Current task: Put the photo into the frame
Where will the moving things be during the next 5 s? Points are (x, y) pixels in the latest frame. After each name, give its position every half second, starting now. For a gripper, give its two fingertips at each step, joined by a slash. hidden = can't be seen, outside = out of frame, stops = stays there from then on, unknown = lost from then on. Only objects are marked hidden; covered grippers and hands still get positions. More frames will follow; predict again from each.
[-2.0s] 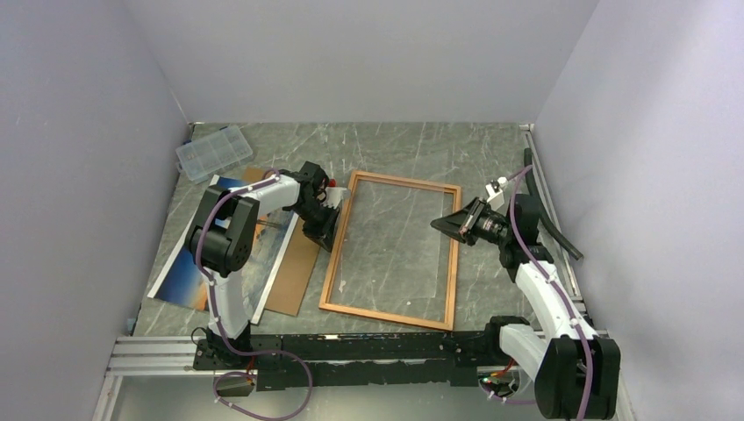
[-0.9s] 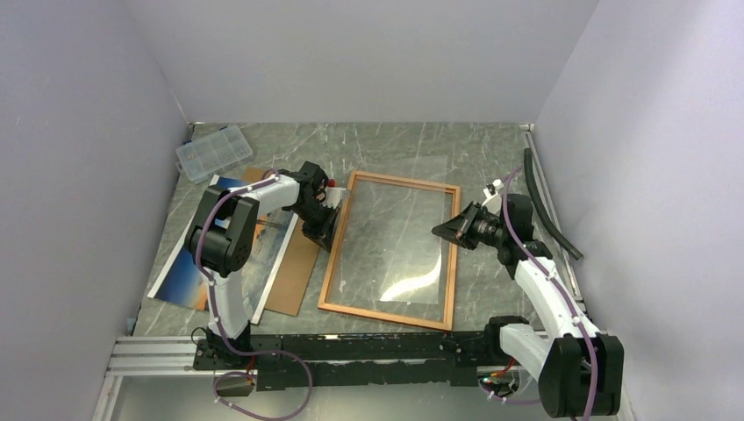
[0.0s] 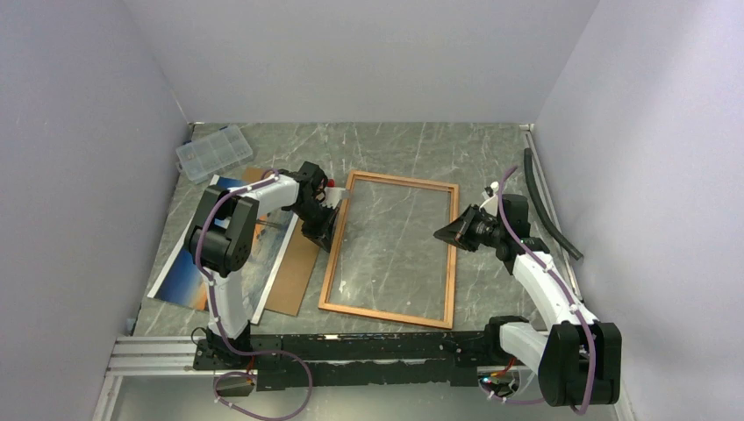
robot's left gripper: (331, 251)/(331, 251) (331, 250)/(331, 250) (330, 250)/(330, 250) (330, 249)/(330, 249) (329, 249)/(329, 249) (329, 252)/(329, 252) (337, 243)/(337, 243) (331, 223)/(332, 223) (194, 205)/(224, 205) (156, 264)/(183, 262) (164, 276)/(184, 275)
robot's right gripper: (435, 234)/(436, 234) (434, 236)/(443, 243) (435, 239)/(446, 246) (433, 240)/(450, 252) (441, 234)/(461, 246) (443, 237)/(464, 249) (440, 220)/(460, 234) (442, 205)/(463, 220) (310, 227)/(336, 228) (277, 278)/(301, 270) (294, 305)/(316, 295)

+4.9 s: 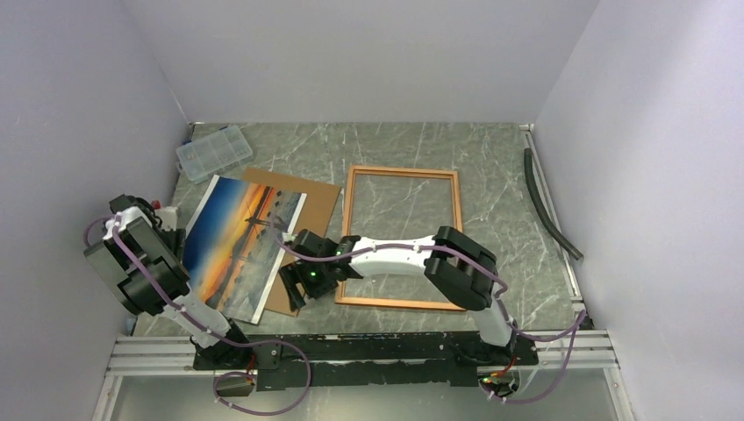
sunset photo: (232, 245) (247, 243) stops
robot's left gripper: (160, 273)/(181, 272) (186, 278)/(200, 278) (170, 250)/(191, 250) (164, 278)/(190, 276) (183, 289)/(199, 288) (193, 294)/(206, 294) (196, 295)/(207, 295) (197, 295)/(207, 296) (199, 297)/(207, 298) (200, 299)/(208, 299) (204, 301)/(211, 301)
robot's right gripper: (292, 308)/(313, 296) (299, 288)/(321, 282) (304, 281)/(327, 276) (307, 288)/(331, 282) (305, 294)/(329, 294) (286, 302)/(309, 308) (273, 305)/(294, 313) (264, 300)/(283, 308) (255, 293)/(270, 299) (259, 294)/(269, 298) (263, 295)/(267, 297)

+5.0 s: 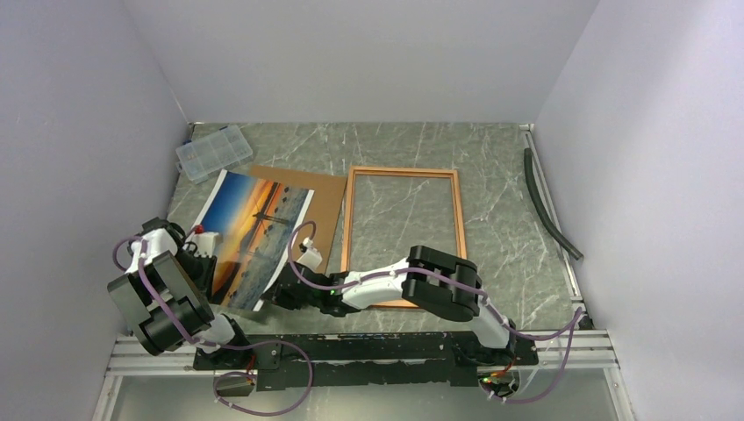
sunset photo: (246, 240) (260, 230) (281, 240) (314, 280) (332, 302) (332, 302) (332, 296) (332, 286) (395, 199) (398, 198) (399, 236)
robot's left gripper: (204, 300)/(211, 301) (176, 260)/(208, 263) (186, 261)/(216, 263) (205, 257)/(232, 260) (216, 263)/(241, 268) (215, 264)/(240, 270) (214, 265)/(239, 270) (214, 267)/(238, 272) (213, 261)/(236, 267) stops
robot's right gripper: (263, 295)/(266, 297) (275, 277)/(275, 277) (348, 217)/(348, 217) (412, 227)/(421, 225) (405, 310)/(427, 314) (393, 307)/(407, 315) (392, 295)/(397, 299) (390, 285)/(390, 285) (421, 170)/(421, 170) (373, 218)/(373, 218) (376, 267)/(376, 267)

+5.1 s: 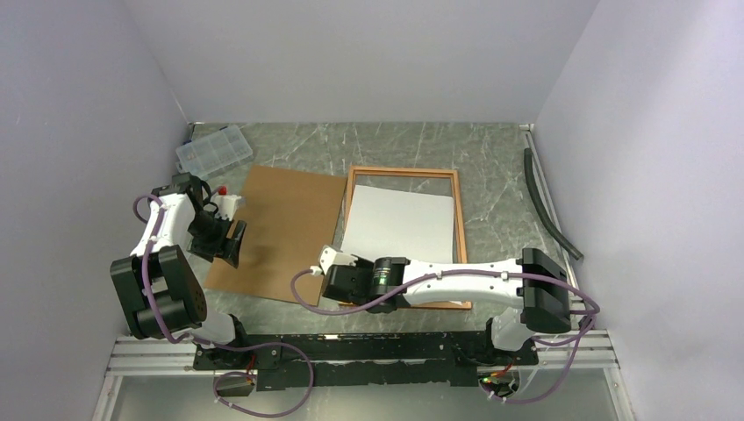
robot's left gripper: (214, 260)/(237, 265) (215, 260)/(238, 265) (217, 260)/(240, 265) (217, 261)/(241, 266) (217, 262)/(241, 266) (218, 261)/(241, 266) (219, 262)/(243, 266) (209, 249)/(237, 253) (171, 253)/(196, 251) (193, 245)/(214, 244) (211, 243)/(227, 243)
robot's right gripper: (379, 272)/(380, 271) (387, 274)/(387, 274) (386, 267)/(386, 267) (389, 261)/(389, 261) (392, 267)/(393, 258) (391, 284)/(396, 250) (387, 289)/(394, 254) (353, 246)/(379, 219) (305, 250)/(338, 245) (301, 249)/(333, 250) (306, 241)/(337, 245)

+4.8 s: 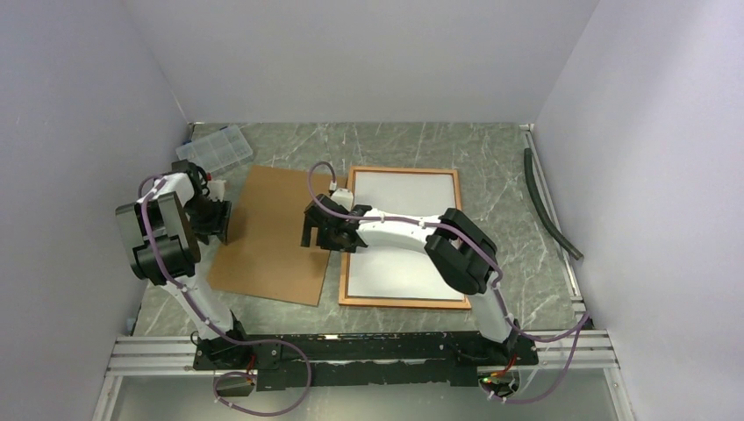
brown backing board: (280, 234) (279, 231) (280, 230) (301, 234) (307, 235) (307, 235) (306, 235) (305, 232) (306, 223) (314, 202) (318, 165)
robot's left gripper: (209, 243)/(226, 243) (218, 243)/(228, 243) (224, 243)/(229, 244) (245, 243)/(249, 244) (251, 242)/(257, 244) (230, 224)/(246, 227) (235, 234)/(246, 237) (241, 237)/(248, 238) (249, 238)/(255, 239) (249, 191)/(271, 203) (257, 210)/(271, 244)
robot's right gripper: (307, 243)/(339, 247) (301, 233)/(332, 240) (300, 224)/(328, 236) (321, 220)/(346, 237) (347, 215)/(371, 232) (350, 230)/(373, 242) (343, 229)/(362, 240) (339, 227)/(353, 236) (330, 226)/(333, 228) (332, 202)/(332, 203) (334, 158)/(335, 158)

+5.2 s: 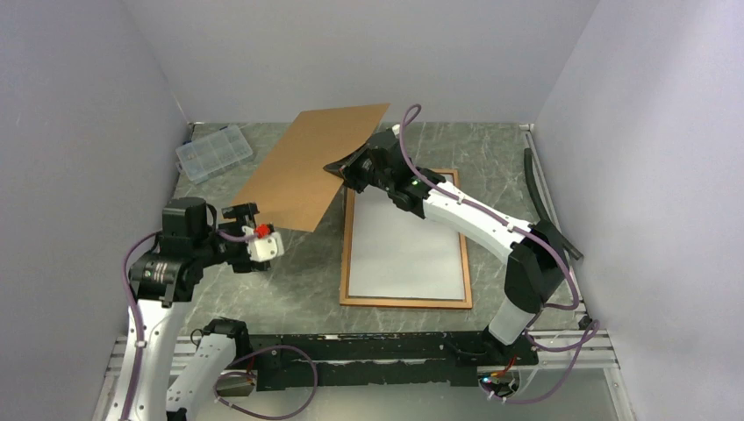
brown backing board: (310, 164) (304, 170) (298, 177) (306, 173) (306, 188) (301, 200) (297, 203) (325, 164) (385, 155) (404, 188) (407, 211)
robot's left gripper: (260, 212)/(268, 247) (255, 207)/(257, 216) (253, 199)/(253, 199) (254, 191)/(254, 191) (260, 209)/(260, 209) (260, 212)/(260, 212) (258, 207)/(260, 213) (226, 137)/(256, 172) (233, 146)/(264, 173) (244, 172)/(272, 193) (246, 185)/(274, 205)
robot's right gripper: (327, 167)/(327, 168) (320, 174)/(321, 175) (316, 170)/(334, 190) (376, 197)/(394, 164) (373, 211)/(379, 173) (357, 213)/(358, 190) (355, 201)/(355, 200) (353, 172)/(353, 171) (422, 111)/(423, 111) (435, 163)/(435, 163) (442, 179)/(442, 180)

